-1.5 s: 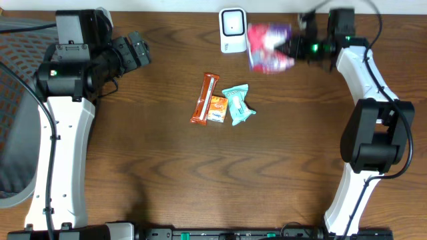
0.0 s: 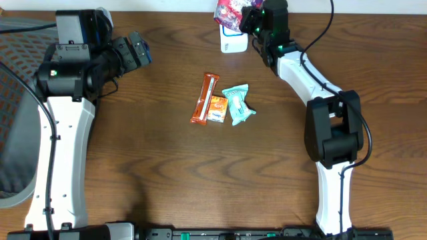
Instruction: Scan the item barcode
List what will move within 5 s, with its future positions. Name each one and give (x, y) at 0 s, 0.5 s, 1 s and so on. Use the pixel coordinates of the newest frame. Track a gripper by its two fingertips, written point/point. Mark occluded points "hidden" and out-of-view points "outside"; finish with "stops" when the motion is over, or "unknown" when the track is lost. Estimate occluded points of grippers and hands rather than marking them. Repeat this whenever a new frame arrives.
pink and purple packet: (236, 11) (320, 24) (387, 65) (403, 86) stops
teal packet: (238, 104) (238, 104) (238, 104) (238, 104) (238, 104) (238, 104) (236, 108) (234, 113) (232, 117) (232, 117) (225, 106)
small orange tissue pack: (218, 109) (218, 109) (218, 109) (218, 109) (218, 109) (218, 109) (214, 112) (212, 114) (210, 115) (210, 115) (206, 115)
robot's right gripper: (247, 8)/(248, 9) (354, 11)/(355, 13) (407, 65)/(414, 75) (415, 47)/outside (267, 76)/(289, 77) (242, 104)/(258, 100) (238, 108)/(244, 107) (234, 116)/(245, 113) (242, 106)/(264, 104) (229, 119)/(244, 118) (227, 115)/(227, 115)

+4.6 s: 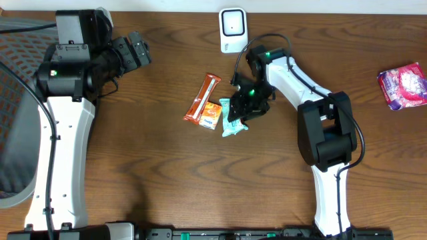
teal packet: (232, 117) (223, 103) (231, 91) (232, 90) (234, 90) (238, 87) (229, 65) (225, 19) (229, 18) (309, 40) (378, 59)
robot's right gripper: (230, 120)/(242, 120) (223, 109)/(223, 109) (234, 91)/(234, 91) (236, 87)/(236, 87) (237, 90)/(237, 90) (240, 88)/(240, 88) (231, 71)/(231, 71) (225, 24)/(225, 24) (228, 21)/(228, 21) (322, 37)/(322, 37) (392, 52)/(392, 52)

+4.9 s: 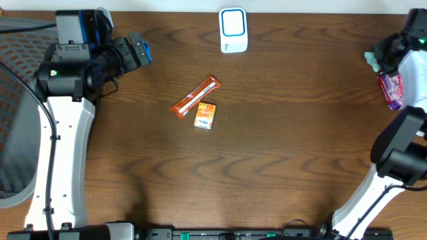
small orange tissue pack: (205, 115) (205, 115) (205, 115) (205, 115) (205, 115) (205, 115) (205, 115) (205, 115) (208, 111) (213, 107) (220, 84)
robot's right gripper: (387, 55)/(387, 55) (390, 50)/(392, 54) (399, 60)/(401, 65) (345, 27)/(353, 43) (254, 61)/(279, 70) (219, 85)/(246, 86) (205, 119)/(227, 117) (199, 117)/(219, 116) (203, 116)/(214, 116) (214, 111)/(214, 111) (219, 105)/(219, 105)

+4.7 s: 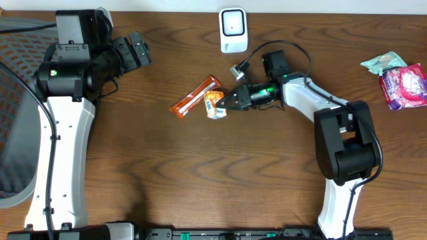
small orange tissue pack: (215, 105) (224, 71) (233, 37) (240, 9) hidden hidden hidden hidden (375, 93) stops
robot's right gripper: (218, 105)/(218, 105) (229, 108)/(229, 108) (248, 23)/(248, 23) (238, 5)/(238, 5) (235, 5)/(235, 5) (250, 12)/(250, 12) (351, 43)/(351, 43) (384, 83)/(397, 85) (359, 53)/(395, 58) (247, 42)/(276, 45) (195, 77)/(217, 85)

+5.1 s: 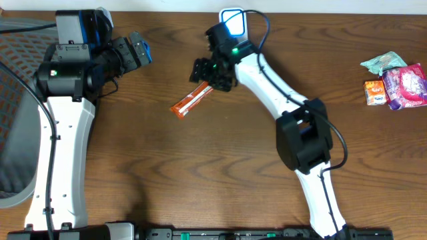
red snack bar: (195, 96) (196, 96) (204, 95) (232, 93) (234, 92) (235, 92) (240, 90) (242, 90) stops
robot's right gripper: (190, 80)/(209, 87) (175, 90)/(195, 97) (200, 99)/(217, 105) (230, 93)/(250, 94) (216, 93)/(235, 88) (227, 98)/(241, 92) (238, 96)/(238, 96) (253, 84)/(253, 84) (265, 88)/(266, 89) (238, 94)/(255, 85) (235, 96)/(249, 89)

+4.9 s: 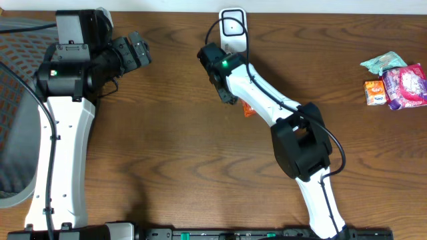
red snack bar: (244, 90) (247, 91) (249, 89) (238, 89) (253, 105) (253, 106) (253, 106) (250, 99) (239, 66) (234, 26) (254, 30)
robot's right gripper: (234, 93)/(248, 86) (246, 96)/(252, 93) (248, 96)/(248, 96) (242, 90)/(242, 90) (260, 107)/(262, 109) (257, 94)/(272, 96) (239, 103)/(260, 97) (250, 100)/(250, 100) (234, 42)/(234, 42) (231, 27)/(231, 27) (262, 17)/(262, 17)

